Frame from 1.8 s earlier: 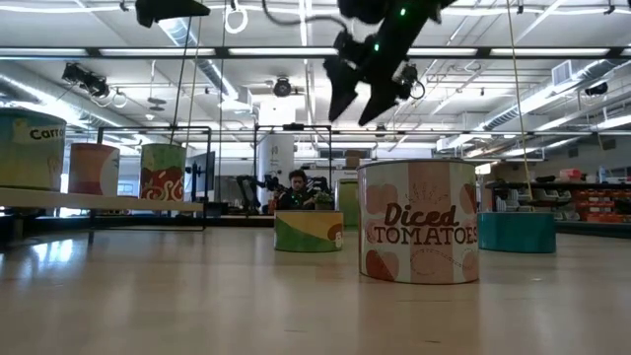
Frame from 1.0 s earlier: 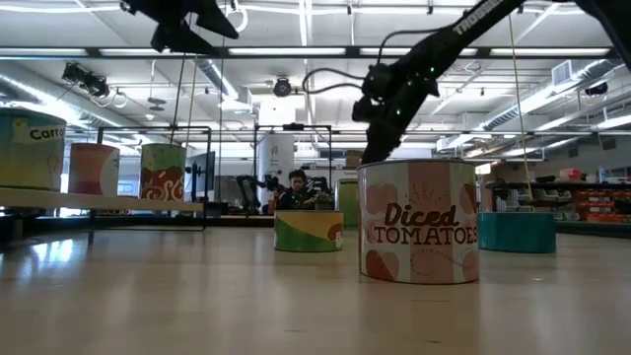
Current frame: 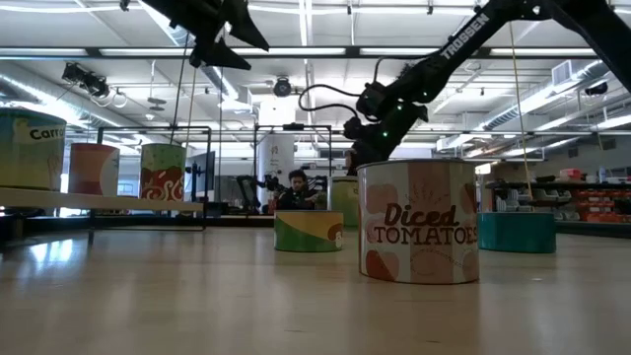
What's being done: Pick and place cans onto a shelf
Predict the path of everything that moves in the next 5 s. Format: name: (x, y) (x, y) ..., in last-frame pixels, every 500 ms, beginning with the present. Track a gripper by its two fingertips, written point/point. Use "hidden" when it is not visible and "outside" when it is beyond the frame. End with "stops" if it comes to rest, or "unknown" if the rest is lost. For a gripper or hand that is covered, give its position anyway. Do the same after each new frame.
green oranges can: (349, 203) (305, 199) (283, 196) (279, 195) (279, 195) (279, 195) (286, 196) (285, 188) (240, 86) (122, 97) (107, 147)
robot's left gripper: (252, 67)/(270, 48) (233, 50)/(237, 21) (223, 22)/outside (270, 91)/(280, 56) (256, 103)/(265, 79) (242, 168)/(243, 152) (285, 182)/(298, 166) (297, 182)/(310, 169) (250, 83)/(261, 65) (141, 95)/(143, 78) (123, 142)/(135, 131)
robot's right gripper: (341, 185)/(350, 187) (308, 180)/(319, 190) (347, 130)/(352, 145) (429, 70)/(425, 88) (422, 39)/(421, 50) (419, 48)/(421, 57) (414, 54)/(419, 65) (416, 53)/(422, 68) (421, 41)/(424, 61) (411, 14)/(414, 44) outside/(383, 28)

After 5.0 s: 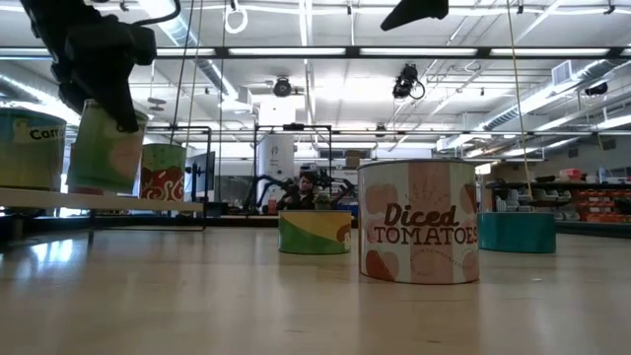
striped diced tomatoes can: (418, 221) (418, 221) (418, 221) (418, 221) (418, 221) (418, 221) (418, 221) (418, 221) (418, 221) (415, 221) (373, 221)
robot's left gripper: (123, 142)/(135, 131) (122, 142)/(131, 130) (118, 143)/(127, 128) (149, 103)/(171, 97) (169, 140)/(170, 139) (162, 154)/(163, 154) (163, 153)/(164, 153) (168, 122)/(169, 121) outside outside outside
robot's right gripper: outside/(383, 28) outside/(381, 30) (366, 2)/(379, 34) outside/(372, 28) outside/(365, 27) outside/(366, 27) outside/(366, 27) (366, 13)/(376, 39) (426, 62)/(396, 92) (534, 215)/(462, 202) (394, 73)/(387, 120)

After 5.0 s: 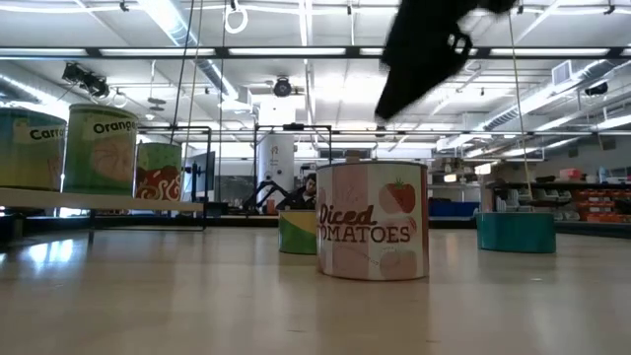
striped diced tomatoes can: (373, 221) (373, 221) (373, 221) (375, 202) (386, 214) (391, 223) (394, 223) (397, 224) (367, 200) (171, 97) (51, 88)
robot's left gripper: outside outside (333, 137)/(341, 72) (370, 190)/(400, 167) (380, 174)/(415, 148) (382, 166)/(429, 133) (387, 167)/(437, 125) (401, 196)/(458, 162) (391, 209)/(430, 197) (142, 98)/(175, 84) (30, 84)/(79, 85)
robot's right gripper: (394, 73)/(387, 120) outside outside outside outside outside/(424, 3) outside/(424, 3) outside/(420, 7) outside/(417, 10) outside/(398, 28) outside/(396, 27)

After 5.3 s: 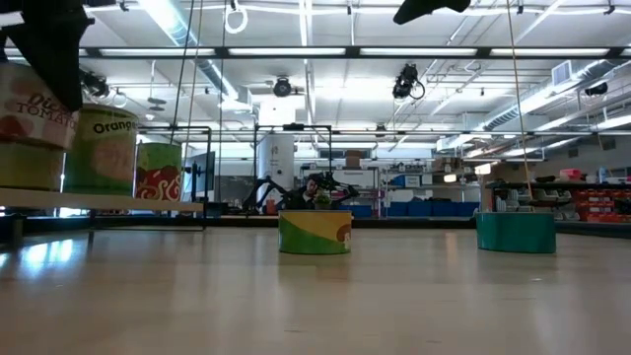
striped diced tomatoes can: (36, 106) (35, 133) (28, 149) (28, 156) (31, 156) (32, 156) (22, 155) stops
robot's left gripper: (21, 109)/(73, 108) (18, 131)/(80, 130) outside/(60, 134) outside/(48, 96) (46, 110)/(48, 110) (25, 139)/(25, 139) (11, 139)/(11, 139) (21, 120)/(22, 120) (153, 38)/(155, 35) outside outside
robot's right gripper: outside/(399, 23) outside/(403, 18) outside/(404, 16) outside/(405, 16) outside/(403, 17) outside/(405, 16) outside/(405, 16) outside outside outside (532, 110)/(516, 167)

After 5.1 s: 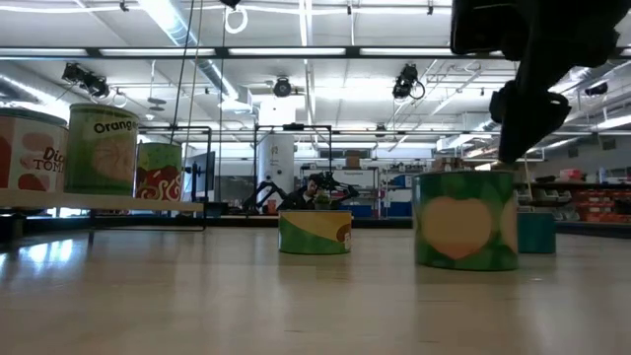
green peach can: (465, 220) (461, 220) (461, 220) (461, 220) (461, 220) (461, 220) (457, 213) (442, 183) hidden hidden (0, 73)
robot's left gripper: outside (350, 93)/(373, 26) (396, 176)/(440, 150) (412, 156)/(451, 127) (432, 150)/(491, 99) (444, 179)/(508, 152) (451, 203)/(512, 191) (414, 149)/(451, 123) outside (17, 30)/outside outside
robot's right gripper: (530, 99)/(510, 161) outside/(559, 92) outside/(602, 83) outside/(584, 88) outside/(569, 90) outside/(557, 87) outside/(553, 89) outside/(561, 88) outside/(535, 74) outside/(521, 72) (457, 11)/(480, 91)

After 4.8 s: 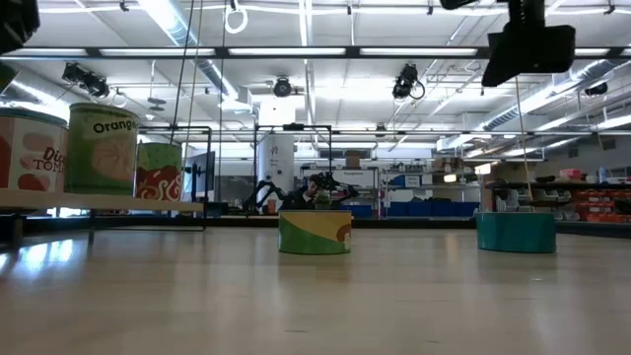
robot's right gripper: outside/(491, 85) (468, 1)/(489, 87) (465, 3)/(486, 88) outside/(491, 84) outside/(500, 80) outside/(520, 73) outside/(520, 66) outside/(521, 65) outside/(495, 64) outside/(478, 54) outside/(422, 71)

